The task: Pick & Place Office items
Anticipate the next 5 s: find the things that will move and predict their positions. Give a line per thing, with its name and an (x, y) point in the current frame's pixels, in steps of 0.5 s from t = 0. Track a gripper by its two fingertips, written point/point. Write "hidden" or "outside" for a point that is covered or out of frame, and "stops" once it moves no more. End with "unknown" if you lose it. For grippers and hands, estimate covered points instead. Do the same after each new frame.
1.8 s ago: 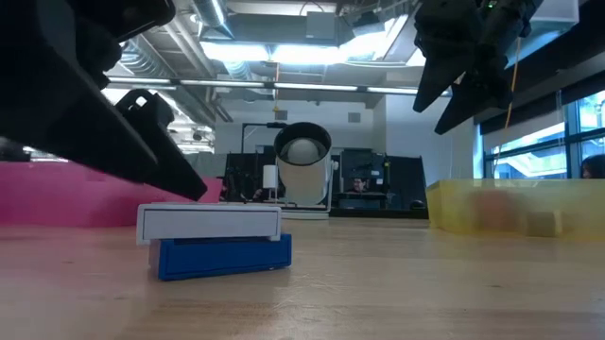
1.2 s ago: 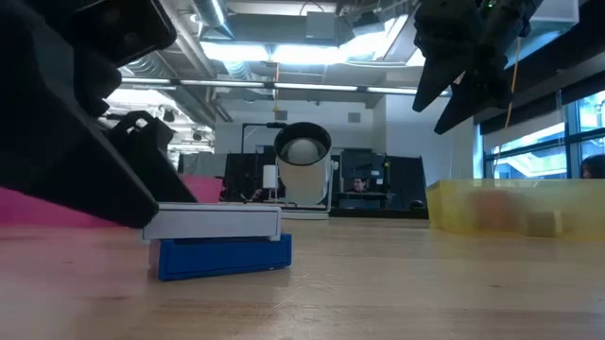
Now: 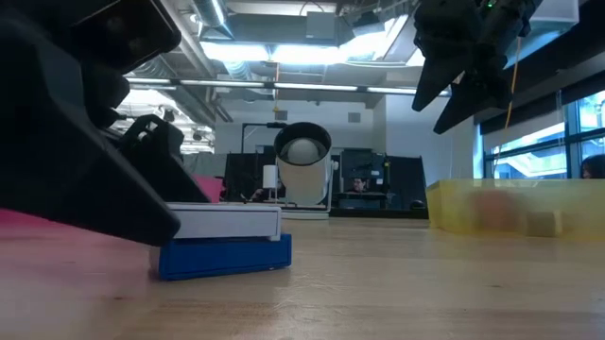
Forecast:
white rectangular box: (209, 224) (212, 223) (228, 222) (243, 196) (265, 134) (265, 93) (228, 76) (199, 90) (169, 110) (159, 144) hidden
blue plastic box: (221, 256) (221, 256) (236, 252) stops
robot's left gripper: (222, 227)/(177, 238) (224, 223)/(192, 233) (219, 227)/(203, 234) (224, 218)/(215, 224) (256, 129)/(257, 136) (262, 100)/(269, 104) (222, 80)/(241, 80) (215, 90)/(232, 90) (169, 121)/(185, 121) (153, 155)/(167, 154) (156, 168)/(169, 168)

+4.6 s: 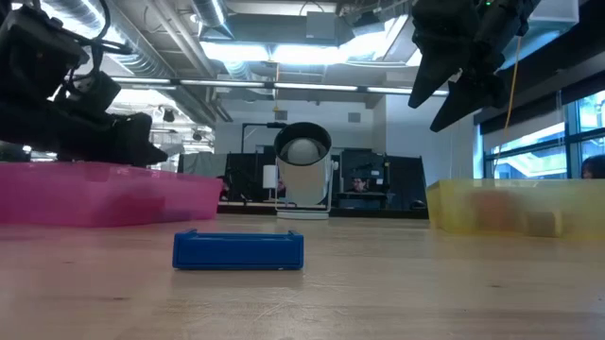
blue plastic box: (238, 250) (238, 250) (238, 250) (238, 250) (238, 250) (238, 250) (238, 250) (242, 238) (262, 177) (281, 115) (296, 59)
pink plastic bin: (104, 195) (104, 195) (108, 195) (112, 195) (117, 195) stops
robot's left gripper: (153, 158)/(167, 157) (156, 169)/(170, 168) (165, 168)/(177, 161) (201, 159)/(204, 145) (218, 105)/(217, 94) (240, 65)/(233, 49) (273, 153)/(243, 153) (249, 218)/(228, 235) (223, 261)/(205, 285) (234, 233)/(225, 247) (275, 56)/(288, 55)

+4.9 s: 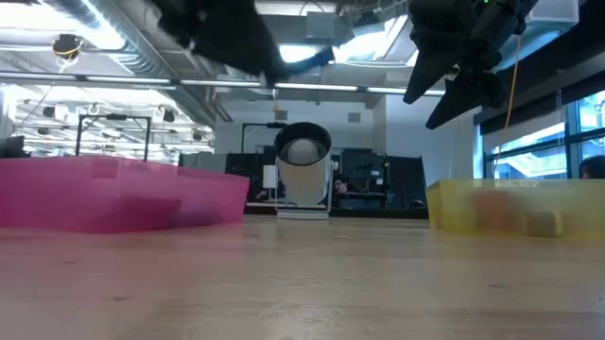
blue plastic box: (297, 66) (292, 33) (289, 29) (233, 82) (146, 141) hidden hidden hidden hidden hidden hidden
robot's left gripper: (278, 80)/(288, 79) (274, 37)/(288, 36) (274, 37)/(289, 35) (238, 80)/(246, 88) (117, 139)/(116, 155) (112, 149)/(111, 166) (107, 141)/(106, 163) (137, 113)/(140, 119) outside (289, 26)/(291, 17) (230, 51)/(232, 44)

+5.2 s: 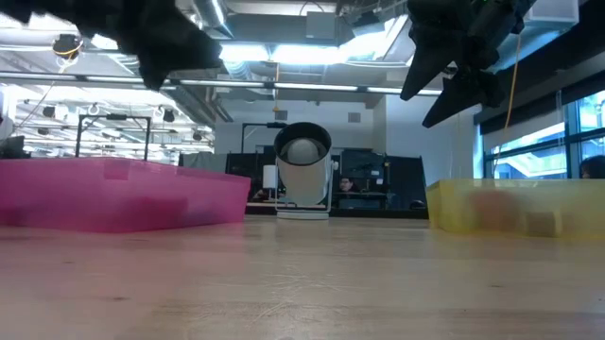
robot's left gripper: (223, 63)/(223, 53) (215, 113)/(215, 104) (204, 90)/(203, 81) (187, 101)/(187, 93) (182, 105)/(182, 97) (172, 132)/(173, 126) (168, 138)/(169, 133) (172, 139)/(175, 136) (179, 148)/(183, 146) (197, 116)/(198, 111) (196, 120)/(198, 115)

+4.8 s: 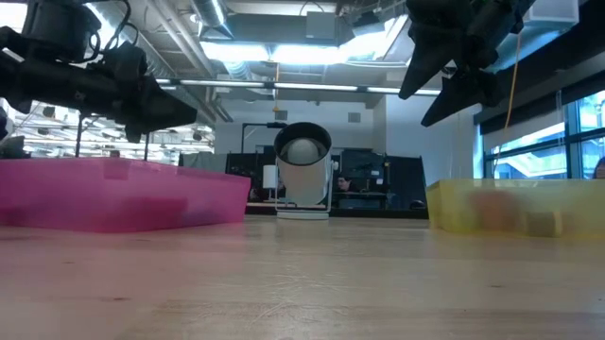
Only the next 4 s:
robot's right gripper: (403, 99)/(425, 125) (403, 91)/(425, 119) (416, 52)/(426, 90) outside/(459, 13) outside/(496, 0) (541, 5)/(495, 42) (539, 14)/(494, 49) stops

